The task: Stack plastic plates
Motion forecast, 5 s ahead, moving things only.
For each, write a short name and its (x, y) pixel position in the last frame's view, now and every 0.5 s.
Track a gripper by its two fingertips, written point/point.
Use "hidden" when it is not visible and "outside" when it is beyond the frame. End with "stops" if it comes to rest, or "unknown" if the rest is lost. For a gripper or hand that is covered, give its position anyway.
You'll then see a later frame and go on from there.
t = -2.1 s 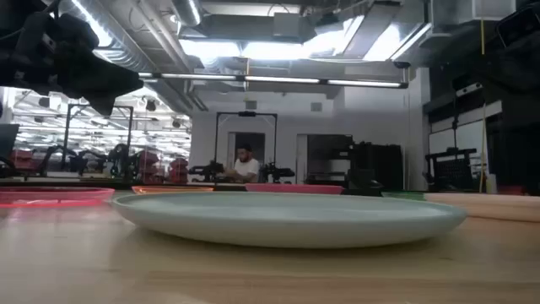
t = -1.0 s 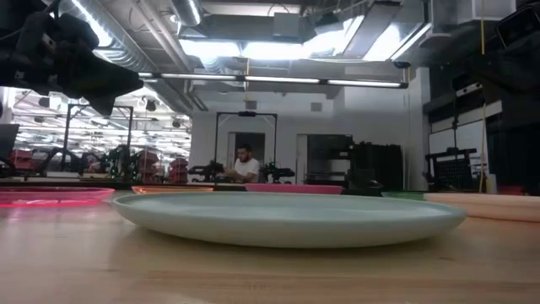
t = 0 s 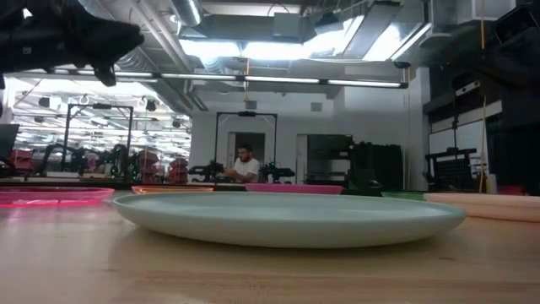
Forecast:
dark green deep plate: hidden hidden hidden hidden hidden hidden hidden hidden hidden (510, 61) (452, 89)
robot's left gripper: (144, 36)/(140, 29) (153, 24)/(150, 17) (164, 4)/outside outside outside outside stops
robot's right gripper: (465, 52)/(465, 52) (457, 48)/(457, 48) (443, 56)/(443, 56) (463, 46)/(463, 46) (518, 84)/(518, 84) outside outside outside outside (467, 108)/(466, 109) (381, 104)/(381, 104)

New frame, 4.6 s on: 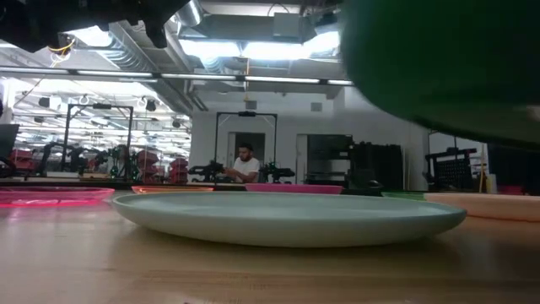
dark green deep plate: (510, 61) (437, 96) (364, 132) (307, 167) (307, 178) (306, 186) (305, 192) stops
robot's right gripper: (444, 109)/(444, 109) (372, 106)/(372, 106) (335, 113)/(335, 113) (315, 150)/(315, 151) (310, 158)/(310, 159) (326, 140)/(325, 145) (424, 106)/(415, 113) (439, 104)/(428, 109) (532, 161)/(510, 163) (537, 196)/(515, 193) (530, 188)/(508, 186)

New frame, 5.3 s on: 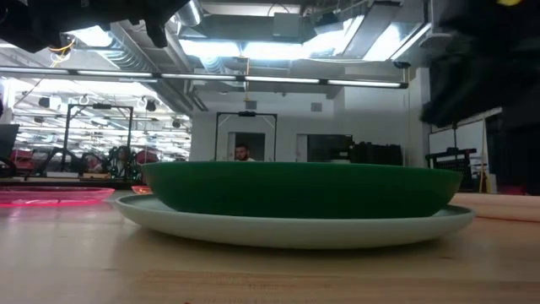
opaque magenta plate: hidden hidden hidden hidden hidden (294, 148) (284, 123) (291, 157) (297, 172) hidden hidden
robot's right gripper: (434, 117)/(423, 112) (352, 153)/(346, 146) (317, 180)/(314, 174) (315, 194)/(312, 189) (313, 188)/(312, 188) (307, 139)/(307, 139) (328, 110)/(327, 110) (378, 151)/(376, 150) (374, 170)/(366, 168) (420, 125)/(389, 125) (523, 140)/(489, 135)

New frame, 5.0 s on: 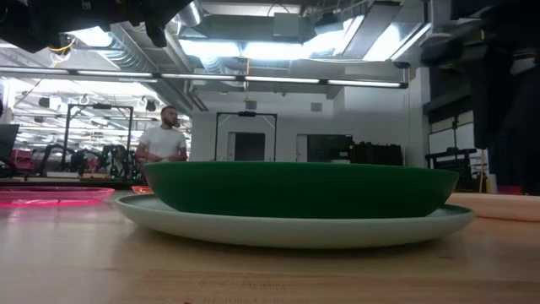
peach plate: (491, 207) (491, 207) (491, 207) (491, 207) (475, 203) (452, 155) (397, 111) (334, 101) (307, 111) (305, 128) hidden
robot's right gripper: (523, 140)/(489, 135) outside/(522, 159) outside/(530, 191) outside outside (504, 142)/(503, 142) (456, 97)/(455, 97) (401, 87)/(400, 87) (372, 114)/(371, 114) (376, 126)/(375, 126) (383, 125)/(365, 123)

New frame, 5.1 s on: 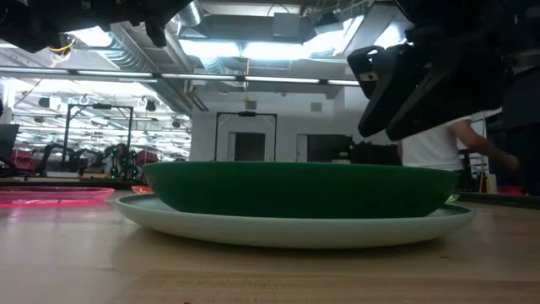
translucent orange plate: (172, 192) (172, 192) (172, 192) (172, 192) (172, 192) (172, 192) (172, 192) (172, 192) (171, 191) (181, 184) (210, 168)
robot's left gripper: outside outside (235, 21)/(235, 14) (219, 60)/(220, 57) (201, 111)/(204, 111) (184, 145)/(186, 149) (168, 183)/(167, 191) (168, 186)/(167, 194) (165, 191)/(165, 194) (172, 189)/(172, 189) (204, 163)/(204, 163)
robot's right gripper: (388, 123)/(365, 121) (445, 93)/(417, 94) (487, 134)/(458, 132) outside/(523, 104) (519, 110)/(488, 110) (500, 125)/(476, 123) (491, 125)/(470, 123) stops

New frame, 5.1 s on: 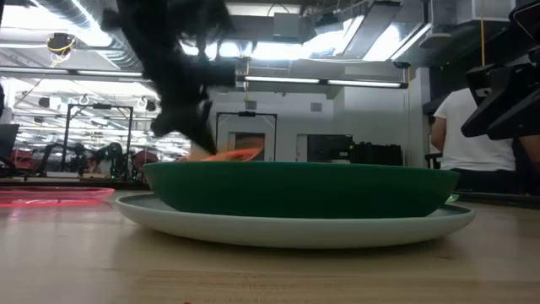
translucent orange plate: (216, 165) (273, 100) (313, 44) (332, 70) (315, 122) (301, 150) hidden hidden hidden hidden hidden
robot's left gripper: (215, 151)/(215, 151) (260, 77)/(260, 77) outside (297, 45)/(297, 45) (274, 124)/(274, 124) (272, 138)/(272, 138) (267, 149)/(263, 150) (265, 113)/(257, 110) (176, 109)/(164, 108) (106, 133)/(98, 133) (43, 176)/(34, 180)

